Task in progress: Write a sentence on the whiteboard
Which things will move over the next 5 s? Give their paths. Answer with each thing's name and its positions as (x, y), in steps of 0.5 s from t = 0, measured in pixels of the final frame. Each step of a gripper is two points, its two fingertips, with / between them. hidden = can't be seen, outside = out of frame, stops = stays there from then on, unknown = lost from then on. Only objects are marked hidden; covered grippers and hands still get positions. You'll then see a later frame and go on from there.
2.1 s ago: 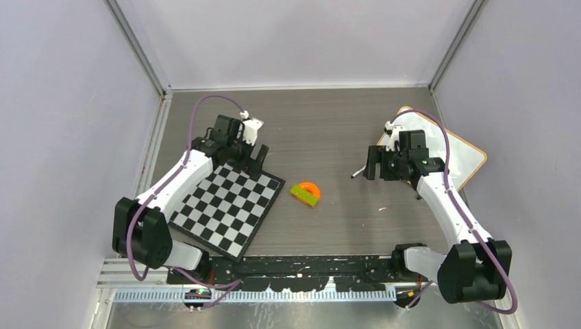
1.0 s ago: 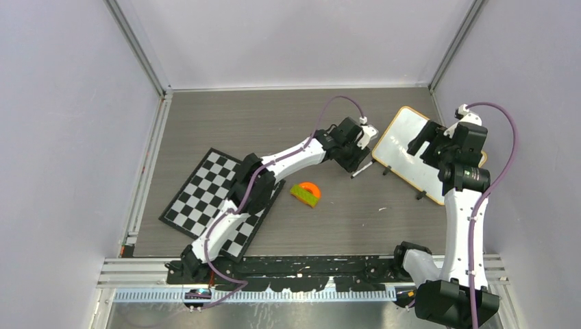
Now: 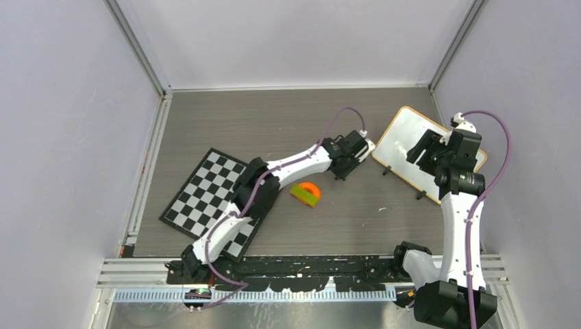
white marker pen: hidden (310, 119) (298, 116) (290, 115) (283, 114) (278, 112) (265, 110) (255, 112) (254, 113) (258, 117) (268, 120)
black marker cap: hidden (317, 108) (303, 105) (295, 103) (288, 102) (283, 100) (269, 98) (259, 98) (258, 99) (263, 102) (274, 104)
yellow-framed whiteboard: (428, 155) (428, 155) (428, 155) (428, 155) (428, 154) (412, 146) (375, 142) (346, 142) (335, 144) (330, 146) (330, 146)
robot's left gripper: (340, 173)/(341, 174) (301, 133)/(302, 134) (282, 130)/(283, 130) (278, 130)/(279, 130) (277, 129)/(278, 129) (273, 127)/(274, 127) (259, 122)/(260, 122) (250, 126)/(251, 126) (251, 126)/(252, 126) (251, 128)/(252, 128) (262, 138)/(263, 138)
robot's right gripper: (410, 153)/(428, 162) (391, 167)/(404, 172) (387, 170)/(396, 174) (384, 170)/(393, 174) (385, 167)/(392, 169) (382, 167)/(384, 168) (347, 173)/(349, 173) (324, 174)/(327, 174) (317, 179)/(319, 178) (308, 182)/(321, 178) (313, 138)/(333, 135)

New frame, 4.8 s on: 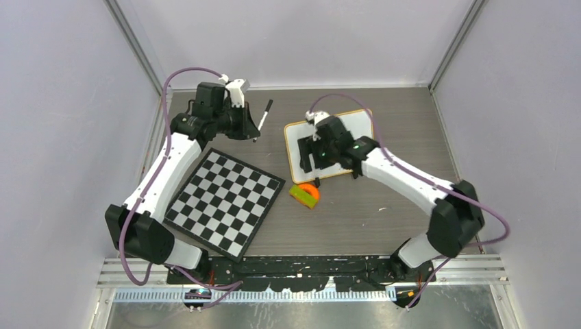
white marker pen: (262, 121) (278, 119) (284, 113) (290, 111) (303, 145) (302, 185) (303, 192) (290, 149) (284, 131) (280, 120) (282, 119)
black marker cap: (269, 105) (284, 101) (288, 94) (294, 91) (298, 124) (289, 168) (289, 177) (274, 142) (267, 128) (263, 119) (264, 118)
robot's left gripper: (257, 133)/(258, 133) (275, 135)/(275, 135) (281, 125)/(282, 125) (282, 129)/(284, 128) (268, 138)/(278, 144) (281, 157)/(284, 164) (290, 169)/(290, 170) (275, 139)/(276, 139) (264, 116)/(264, 114) stops
robot's right gripper: (303, 164)/(322, 158) (302, 120)/(313, 123) (280, 116)/(288, 119) (279, 118)/(280, 118) (297, 148)/(298, 148) (296, 193)/(296, 192) (296, 198)/(297, 197) (302, 156)/(311, 150) (288, 136)/(298, 132) (282, 123)/(290, 122) (277, 118)/(280, 118)

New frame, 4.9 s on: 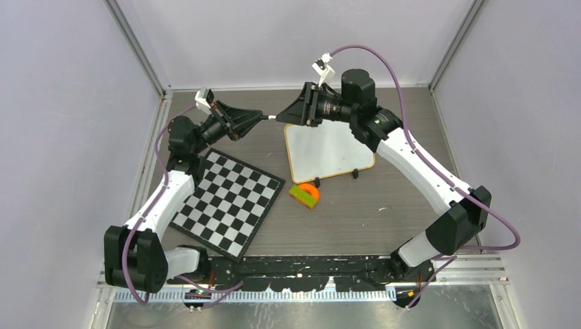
white marker pen: (280, 118) (288, 121) (296, 124) (299, 149) (302, 155) (306, 159) (309, 160) (310, 161) (308, 163) stops
black marker cap: (261, 117) (270, 121) (279, 124) (282, 152) (286, 158) (289, 163) (292, 165) (293, 165) (292, 167) stops
robot's left gripper: (261, 114)/(261, 112) (261, 114)/(260, 111) (252, 118)/(258, 114) (276, 141)/(282, 157) (285, 161)/(286, 169) (290, 169)/(290, 171) (293, 170)/(293, 171) stops
robot's right gripper: (277, 118)/(282, 118) (277, 119)/(278, 119) (297, 126)/(298, 126) (301, 149)/(302, 149) (303, 155)/(303, 155) (307, 161)/(307, 161) (310, 166)/(311, 164) stops

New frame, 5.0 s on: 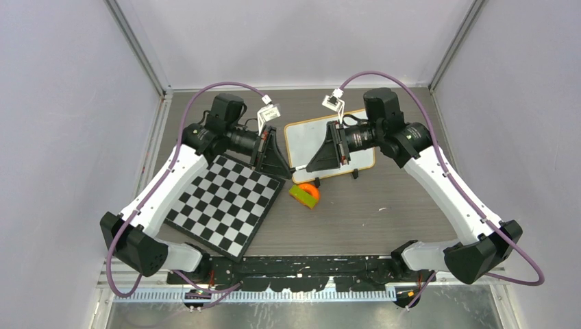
white marker pen: (307, 166) (305, 167) (305, 169) (309, 168) (329, 155) (350, 159) (363, 161) (366, 163) (365, 167) (363, 172) (358, 173)
black marker cap: (290, 171) (289, 172) (289, 173) (290, 175) hidden hidden hidden hidden hidden hidden (282, 224)
robot's left gripper: (292, 174)/(292, 175) (292, 175)/(292, 176) (293, 177)/(292, 178) (292, 178)/(292, 179) (278, 190)/(279, 191) (276, 216)/(276, 218) (282, 221)/(282, 223) (280, 218)/(281, 227) (276, 187)/(283, 212) (254, 173)/(269, 193) (248, 170)/(264, 184)
robot's right gripper: (307, 169)/(308, 166) (304, 172)/(305, 170) (304, 171)/(305, 169) (306, 170)/(306, 169) (331, 146)/(332, 146) (348, 159)/(350, 159) (365, 158)/(368, 157) (365, 161)/(367, 160) (369, 163)/(371, 162) (362, 169)/(364, 169) (357, 173)/(358, 172)

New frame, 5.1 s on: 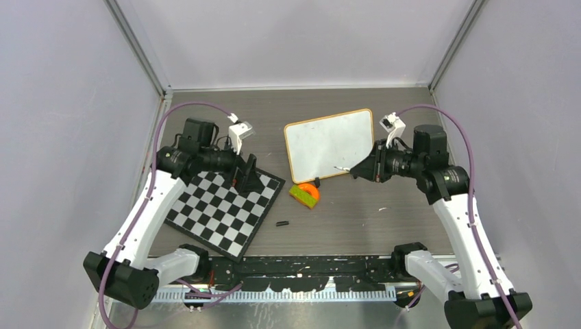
white marker pen: (354, 171) (331, 175) (322, 181) (321, 181) (320, 182) (320, 183) (321, 181) (328, 168) (334, 154) (327, 152) (322, 152)
robot's left gripper: (250, 170)/(265, 186) (278, 171)/(285, 193) (304, 177)/(306, 198) (309, 187)/(310, 190) (309, 189)/(310, 190) (309, 192)/(309, 193) (309, 188)/(309, 196) (281, 157)/(291, 180) (256, 146)/(276, 158) (266, 142)/(281, 152) (273, 137)/(283, 143)
robot's right gripper: (352, 170)/(354, 169) (329, 176)/(331, 176) (316, 183)/(317, 182) (313, 182)/(314, 182) (313, 183)/(314, 183) (313, 188)/(315, 187) (314, 187)/(315, 187) (323, 168)/(325, 168) (342, 150)/(344, 149) (327, 148)/(329, 147) (318, 150)/(320, 149)

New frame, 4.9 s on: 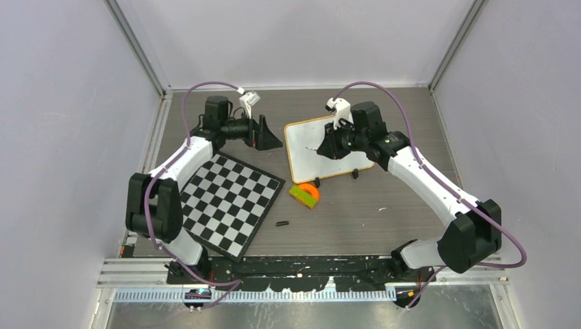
white marker pen: (322, 152) (320, 153) (319, 153) (316, 145) (313, 134) (314, 142) (313, 140) (312, 136) (312, 135) (311, 137) (309, 139)
robot's left gripper: (271, 137)/(282, 143) (276, 138)/(284, 143) (277, 138)/(284, 143) (281, 138)/(286, 141) (286, 134)/(290, 136) stops
robot's right gripper: (319, 151)/(321, 150) (315, 154)/(317, 152) (315, 153)/(316, 152) (313, 148)/(315, 146) (309, 133)/(311, 132) (310, 142)/(312, 141) (309, 141)/(311, 140) (306, 135)/(308, 134) (307, 133)/(309, 132) (306, 134)/(308, 133) (303, 136)/(305, 134)

